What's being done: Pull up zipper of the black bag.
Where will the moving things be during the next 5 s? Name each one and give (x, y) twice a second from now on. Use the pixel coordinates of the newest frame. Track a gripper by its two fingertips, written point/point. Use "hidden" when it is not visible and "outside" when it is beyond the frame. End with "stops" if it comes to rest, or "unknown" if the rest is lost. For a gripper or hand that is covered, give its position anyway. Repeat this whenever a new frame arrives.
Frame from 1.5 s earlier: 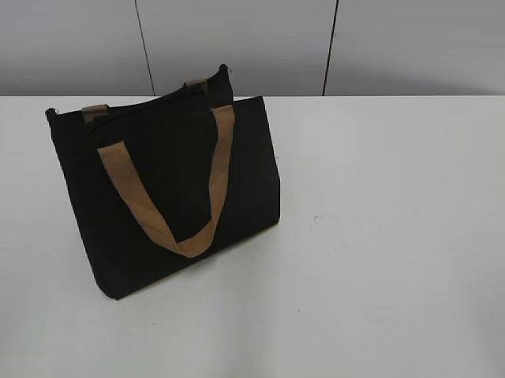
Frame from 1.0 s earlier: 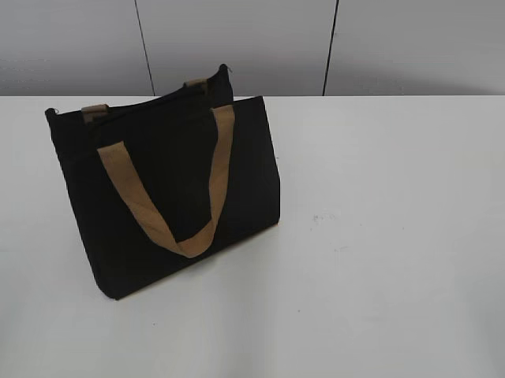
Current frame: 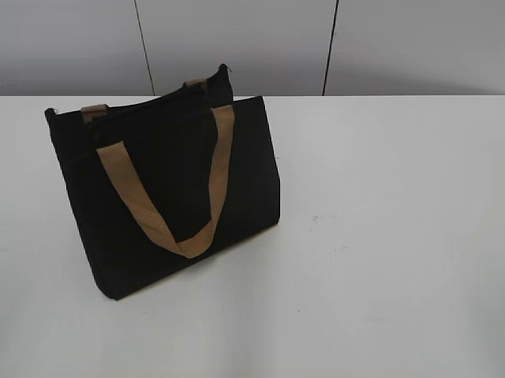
robot's left gripper: outside outside outside (0, 150)/(34, 178) outside/(24, 198) (3, 186)/(34, 216) (25, 200)/(52, 229) (78, 221)/(95, 250) (77, 204)/(95, 231) (92, 192)/(108, 216) (96, 205)/(111, 226)

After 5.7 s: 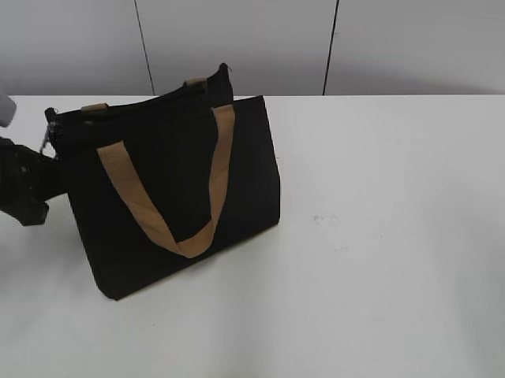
metal zipper pull with ring: (47, 138) (51, 106) (65, 112) (78, 118) (80, 119) (80, 119) (80, 119) (80, 118) (81, 116) stops
robot's left gripper: (93, 186)/(94, 187) (58, 138)/(59, 139) (36, 104)/(38, 105) (21, 74)/(23, 75) (21, 74)/(23, 75) (21, 74)/(23, 75) (22, 74)/(24, 76) (22, 74)/(24, 76) (22, 74)/(24, 76) (22, 74)/(23, 76) (16, 86)/(18, 88)
robot's right gripper: outside outside outside outside (104, 69)/(125, 40) (74, 126)/(95, 97) (76, 141)/(97, 113) (81, 134)/(92, 118) (80, 127)/(90, 113) (88, 125)/(90, 123) (100, 126)/(100, 126)

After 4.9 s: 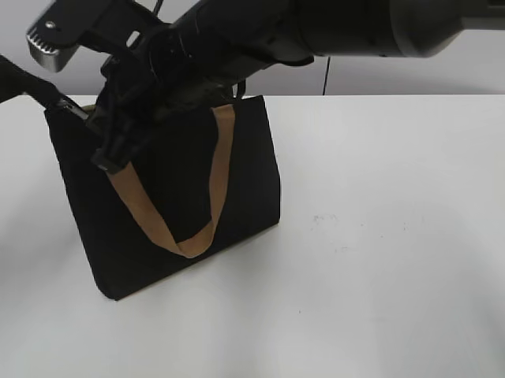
metal zipper pull with ring: (83, 116) (88, 117) (116, 112) (168, 98) (215, 90) (221, 93) (215, 96) stops
robot's left gripper: (19, 76)/(21, 78) (17, 132)/(18, 134) outside/(1, 173) outside outside outside/(14, 187) (4, 157)/(33, 192) outside outside outside outside
robot's right gripper: (97, 125)/(97, 125) (106, 123)/(106, 123) (133, 110)/(133, 110) (173, 97)/(173, 97) (240, 90)/(240, 90) (245, 77)/(263, 50) (261, 77)/(274, 42) (394, 70)/(408, 40) outside outside outside

